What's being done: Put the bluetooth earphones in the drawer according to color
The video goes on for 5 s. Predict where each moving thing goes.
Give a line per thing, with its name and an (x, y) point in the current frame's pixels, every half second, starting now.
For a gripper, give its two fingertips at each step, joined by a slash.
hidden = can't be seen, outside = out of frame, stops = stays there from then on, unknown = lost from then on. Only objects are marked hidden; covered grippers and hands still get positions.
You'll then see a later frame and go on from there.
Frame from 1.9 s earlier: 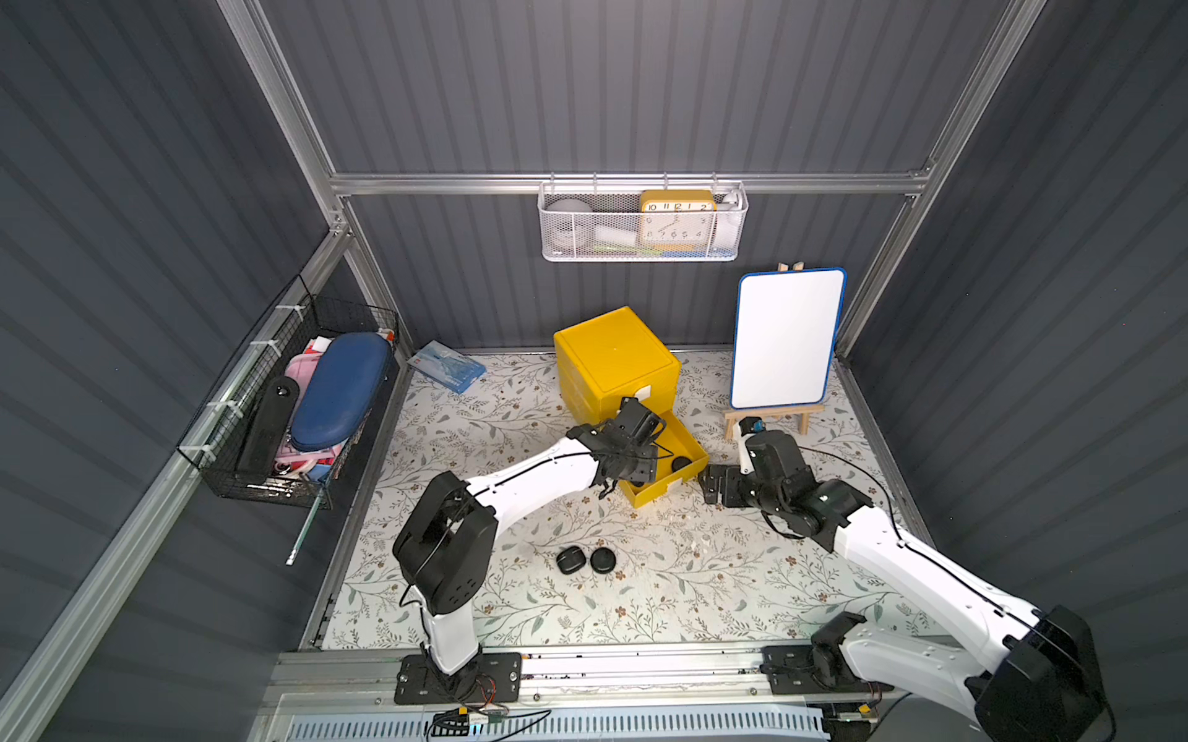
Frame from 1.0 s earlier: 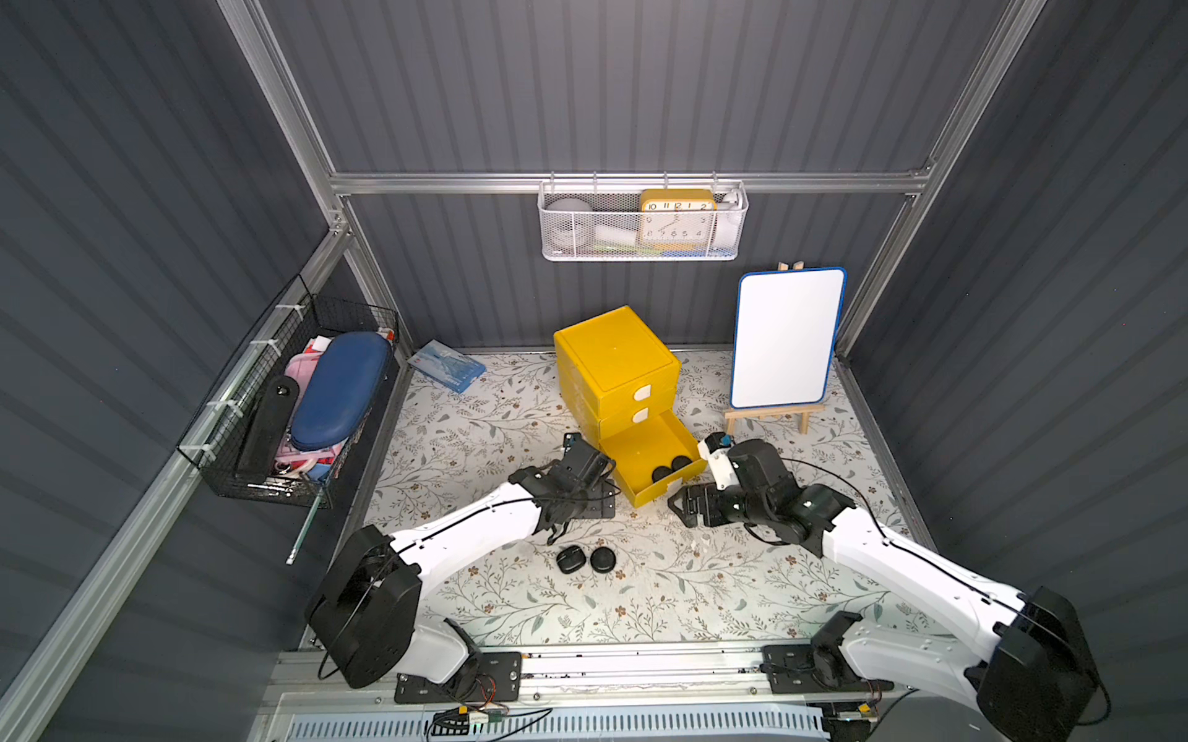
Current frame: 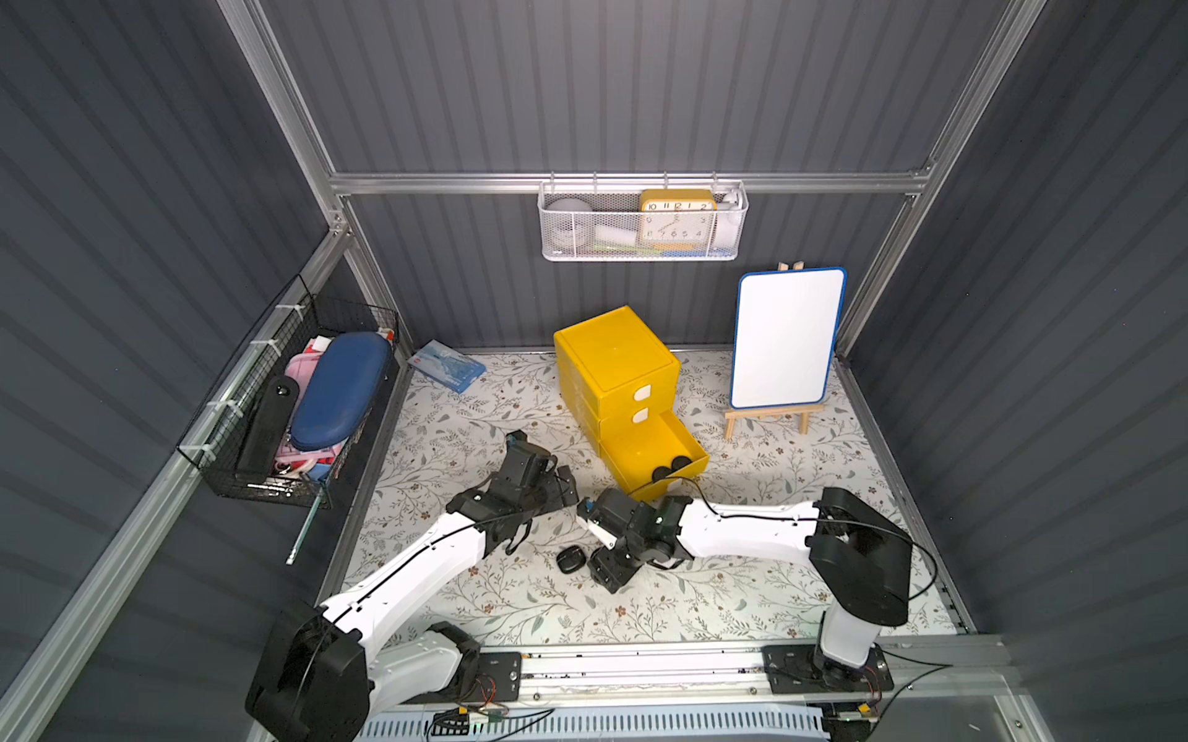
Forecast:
round black earphone case: (603, 558) (603, 558) hidden hidden hidden hidden (670, 445) stops
robot's left gripper: (528, 495)/(572, 480) (521, 493)/(565, 478) (519, 495)/(564, 480) (519, 497)/(564, 481) (525, 501)/(569, 486) (534, 513)/(578, 499) (552, 536)/(597, 531) (563, 545)/(603, 542) (558, 554)/(599, 553) stops
robot's right gripper: (592, 575)/(614, 548) (591, 567)/(608, 547) (597, 554)/(613, 537) (621, 486)/(642, 474) (659, 447)/(679, 442) (652, 435)/(684, 430) (666, 440)/(706, 433) (674, 449)/(714, 443) (676, 454)/(716, 448) stops

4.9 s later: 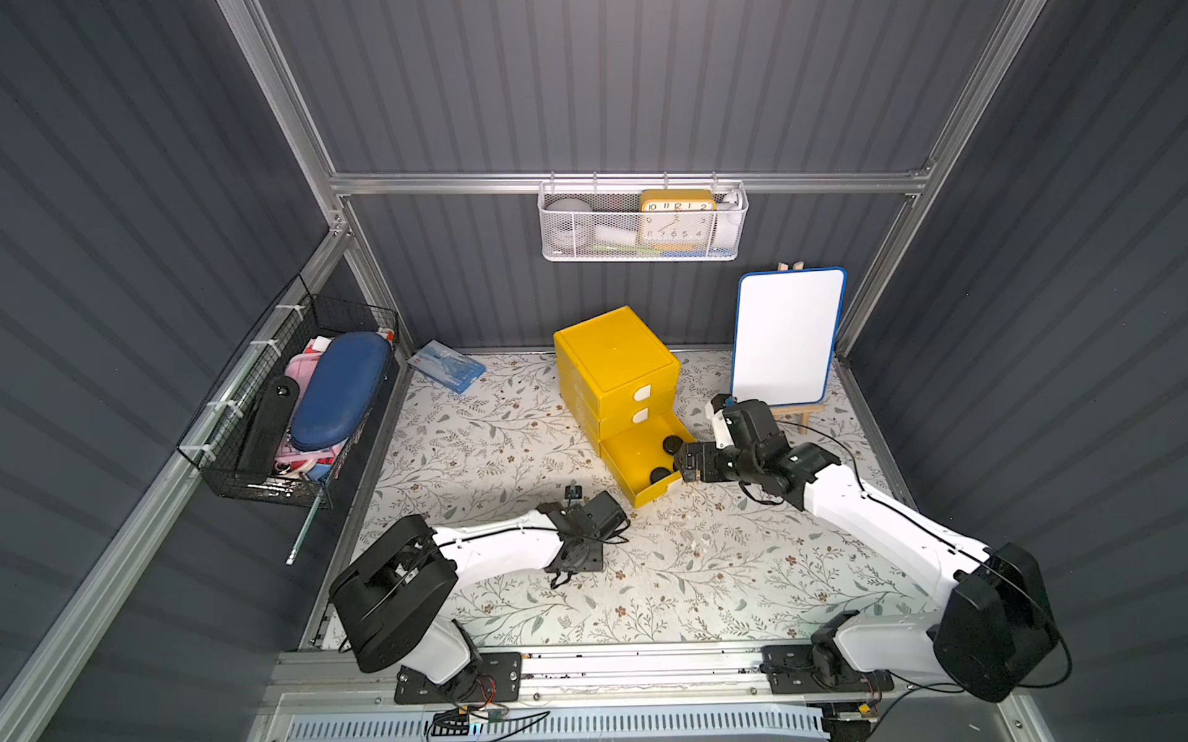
round black earphone case: (672, 445) (672, 445) (672, 445) (672, 445) hidden hidden (672, 445) (671, 444) (665, 436) (658, 429) (650, 421)
squarish black earphone case: hidden hidden hidden hidden hidden hidden (640, 464) (639, 462) (633, 454) (627, 446) (618, 438)
robot's left gripper: (562, 557)/(592, 556) (563, 557)/(593, 556) (580, 530)/(610, 529) (617, 476)/(647, 478) (618, 457)/(646, 461) (616, 443)/(653, 448) (589, 400)/(638, 400) (564, 354)/(610, 346) (561, 364)/(604, 356) stops
robot's right gripper: (676, 457)/(716, 452) (677, 459)/(717, 454) (679, 459)/(720, 454) (694, 466)/(737, 463) (702, 480)/(745, 478) (694, 486)/(735, 484) (686, 490)/(719, 490) (693, 485)/(702, 486) (674, 457)/(682, 458) (677, 458)/(685, 460) (657, 438)/(662, 440)

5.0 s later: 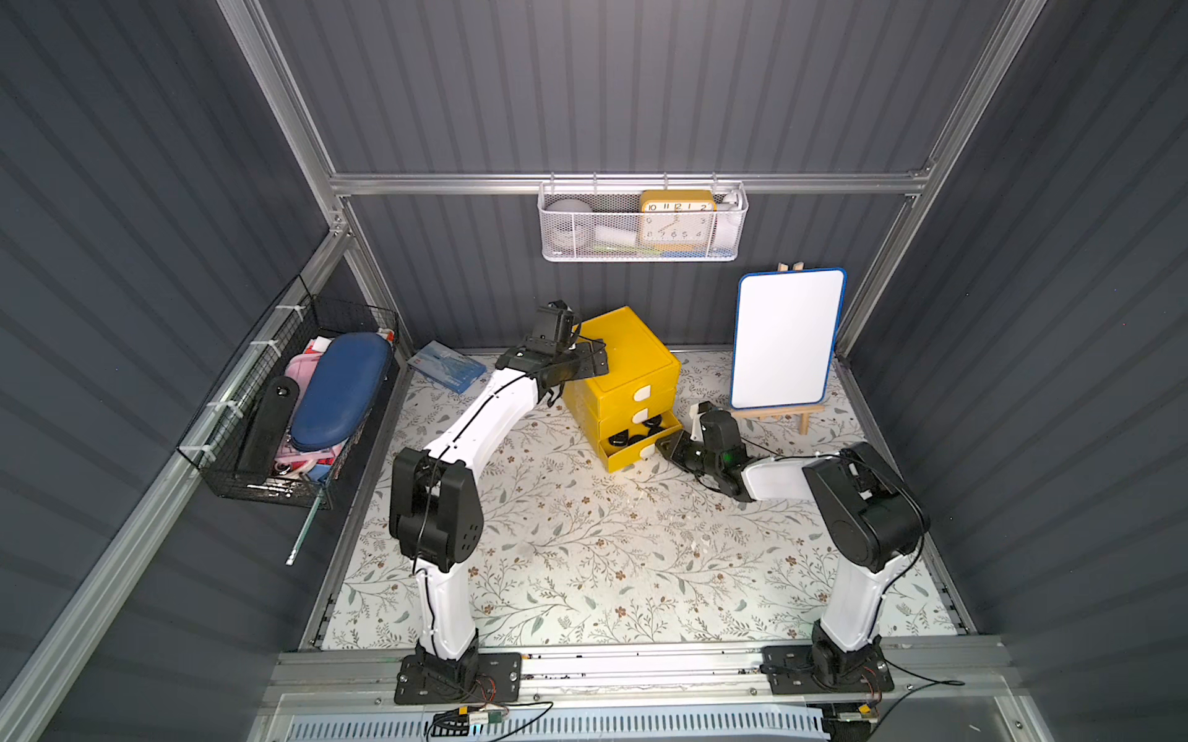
yellow drawer cabinet: (618, 388) (618, 380) (618, 380) (618, 380) (617, 381) (616, 391) (629, 421) (633, 428) stops
robot's left gripper: (565, 364)/(607, 356) (565, 365)/(607, 357) (555, 357)/(599, 348) (550, 350)/(589, 336) (559, 369)/(594, 354) (569, 379)/(597, 369) (581, 419)/(611, 414) (558, 425)/(599, 420) (526, 452)/(567, 446) (508, 441)/(552, 437) (478, 434)/(524, 434)
robot's right gripper: (657, 438)/(662, 440) (646, 426)/(650, 430) (657, 427)/(670, 432) (665, 375)/(696, 380) (651, 351)/(679, 353) (644, 385)/(664, 384) (658, 429)/(679, 425) (694, 458)/(732, 450) (743, 471)/(792, 464) (785, 456)/(834, 467) (789, 444)/(835, 459)

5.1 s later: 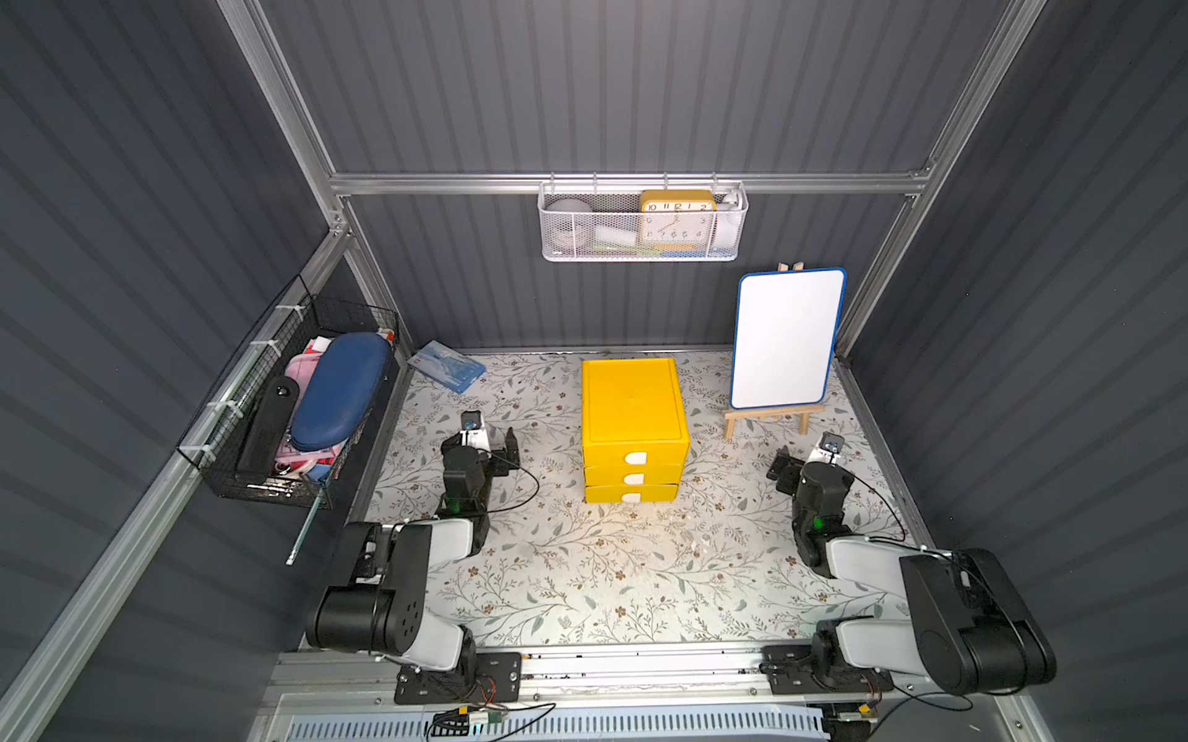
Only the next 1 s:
robot's right gripper: (787, 445)/(834, 458) (768, 432)/(813, 437) (765, 431)/(810, 435)

